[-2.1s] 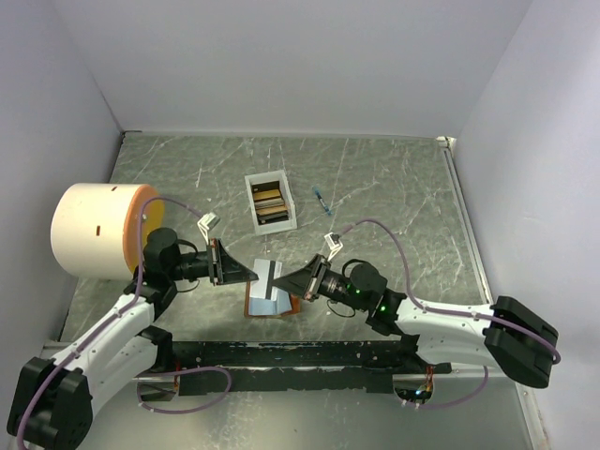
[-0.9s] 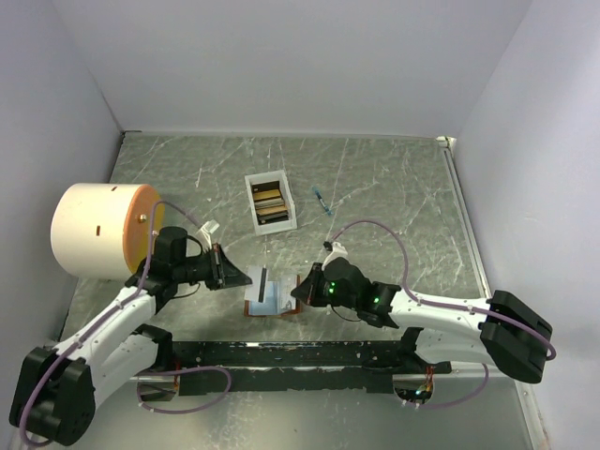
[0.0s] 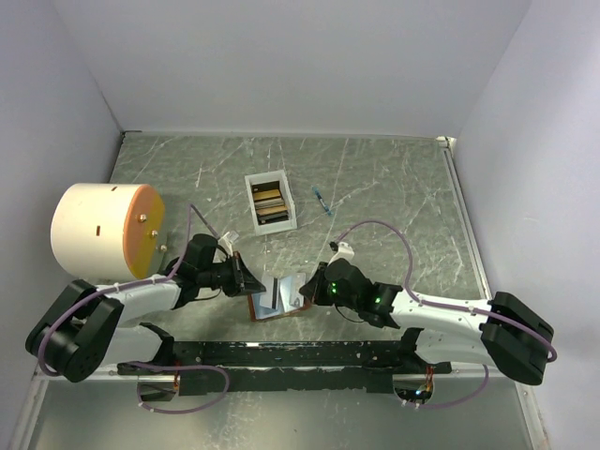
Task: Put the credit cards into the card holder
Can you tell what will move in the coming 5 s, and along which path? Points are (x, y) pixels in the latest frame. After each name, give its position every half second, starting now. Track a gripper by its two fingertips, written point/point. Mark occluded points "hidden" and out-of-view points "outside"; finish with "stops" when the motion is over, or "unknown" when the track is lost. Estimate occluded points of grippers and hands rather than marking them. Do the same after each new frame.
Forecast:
white card with black stripe: (269, 292) (269, 292) (272, 295) (274, 298) (276, 298) (277, 296) (279, 293) (280, 292) (280, 292) (286, 292) (292, 292)
silver patterned card: (298, 291) (300, 285) (303, 288) (304, 291) (305, 292) (306, 291) (311, 284) (314, 282) (316, 285) stops
robot's left gripper: (265, 289)/(265, 289) (263, 288)/(263, 288) (268, 292)/(268, 292) (269, 296)/(269, 296) (270, 296)/(270, 296) (271, 293)/(271, 293) (277, 290)/(277, 290) (269, 288)/(277, 285) (269, 287)/(276, 285) (275, 288)/(282, 286) (281, 288)/(288, 286)
robot's right gripper: (301, 290)/(302, 290) (304, 281)/(305, 281) (308, 290)/(309, 290) (310, 291)/(311, 291) (310, 292)/(311, 292) (311, 292)/(312, 292) (312, 294)/(313, 294) (318, 279)/(319, 279) (319, 285)/(320, 285) stops

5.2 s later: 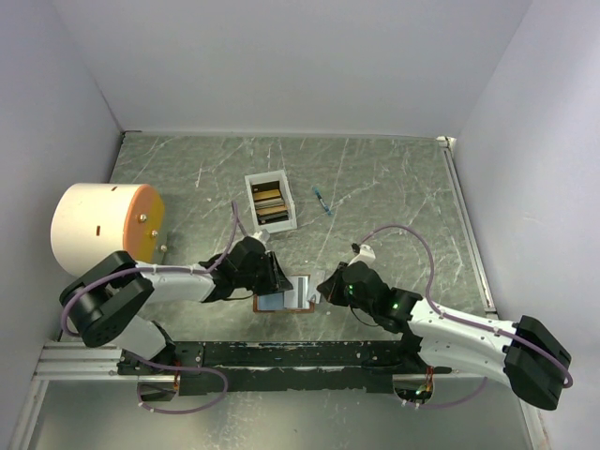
silver patterned card: (316, 287) (316, 287) (318, 289) (322, 291) (323, 291) (328, 290) (313, 284) (297, 285) (295, 286) stops
robot's left gripper: (284, 289)/(292, 286) (289, 291)/(297, 289) (288, 290)/(298, 288) (288, 295)/(298, 293) (291, 297)/(300, 295) (290, 288)/(301, 286) (270, 283)/(276, 282) (259, 293)/(260, 292) (260, 298)/(261, 298) stops
robot's right gripper: (319, 287)/(320, 287) (320, 287)/(321, 288) (324, 287)/(325, 287) (327, 291)/(328, 292) (327, 291)/(328, 292) (331, 289)/(332, 290) (322, 282)/(323, 282) (300, 285)/(301, 285) stops

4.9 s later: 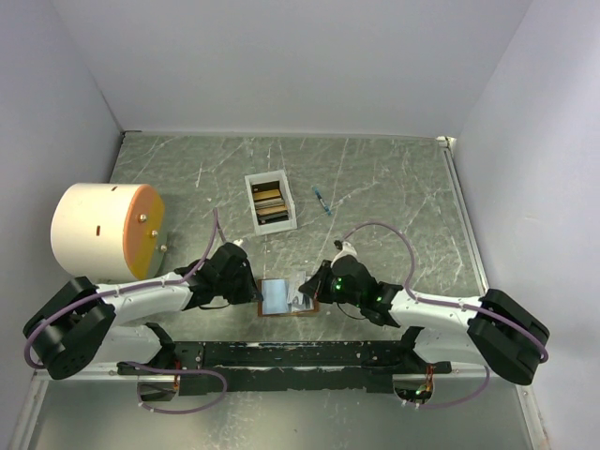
silver patterned card: (296, 290) (295, 291) (296, 292) (297, 294) (296, 294) (294, 295) (292, 296) (293, 296) (292, 297) (288, 297) (286, 297)
robot's right gripper: (300, 288)/(301, 288) (298, 289)/(299, 289) (298, 292)/(299, 292) (303, 292)/(303, 292) (300, 295)/(301, 296) (299, 296)/(300, 296) (295, 296)/(295, 296) (298, 291)/(307, 293) (292, 293)/(302, 294) stops

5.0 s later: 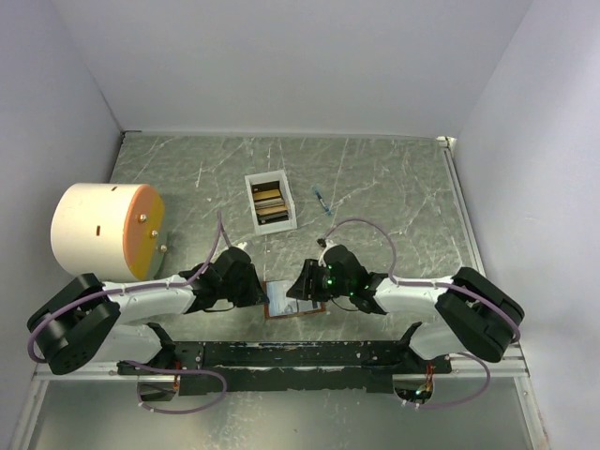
robot's left gripper: (267, 300)/(268, 300) (267, 300)/(268, 300) (263, 299)/(265, 298) (262, 293)/(269, 291) (262, 295)/(270, 292) (264, 294)/(274, 291) stops

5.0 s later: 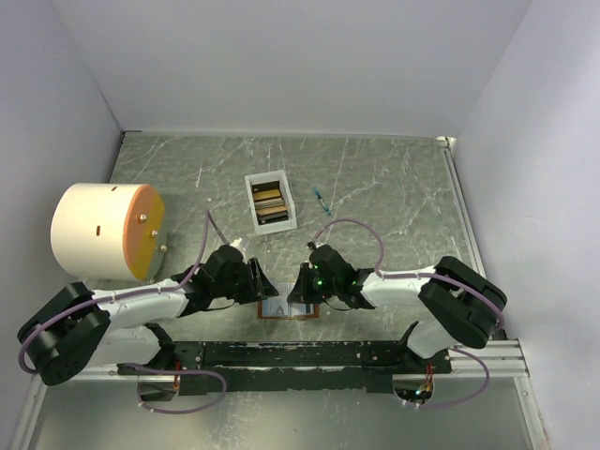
robot's left gripper: (267, 295)/(277, 292) (269, 295)/(278, 291) (277, 292)/(285, 289) (290, 293)/(299, 290) (286, 281)/(296, 280) (268, 219)/(282, 223) (264, 164)/(277, 174) (267, 170)/(272, 180) (268, 173)/(273, 183) (269, 177)/(273, 185) (269, 180)/(273, 191)
robot's right gripper: (288, 299)/(290, 300) (288, 299)/(290, 300) (295, 293)/(297, 293) (308, 282)/(313, 283) (310, 283)/(317, 283) (304, 287)/(310, 287) (302, 289)/(309, 289) (309, 284)/(316, 284) stops

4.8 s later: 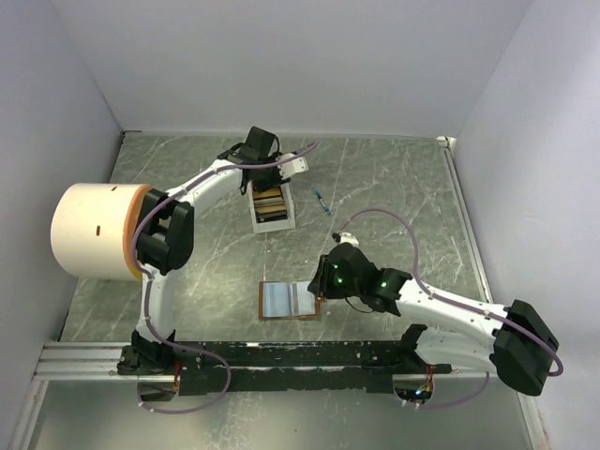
white box of cards: (270, 200) (271, 198) (272, 197) (272, 195) (272, 193) (271, 193) (271, 193) (271, 193) (272, 195) (286, 209) (307, 229)
robot's left gripper: (269, 177)/(272, 187) (269, 179)/(272, 189) (266, 175)/(268, 184) (263, 174)/(264, 179) (261, 172)/(263, 177) (263, 171)/(268, 185) (268, 168)/(275, 179) (245, 183)/(260, 185) (249, 200)/(261, 200) (266, 208)/(269, 209) (285, 224)/(295, 229)
robot's right gripper: (309, 288)/(317, 288) (311, 289)/(319, 290) (311, 289)/(319, 290) (311, 290)/(319, 290) (311, 289)/(319, 290) (312, 290)/(319, 290) (308, 286)/(316, 286) (301, 273)/(308, 273) (307, 273)/(314, 273) (312, 258)/(322, 257) (311, 248)/(327, 244)

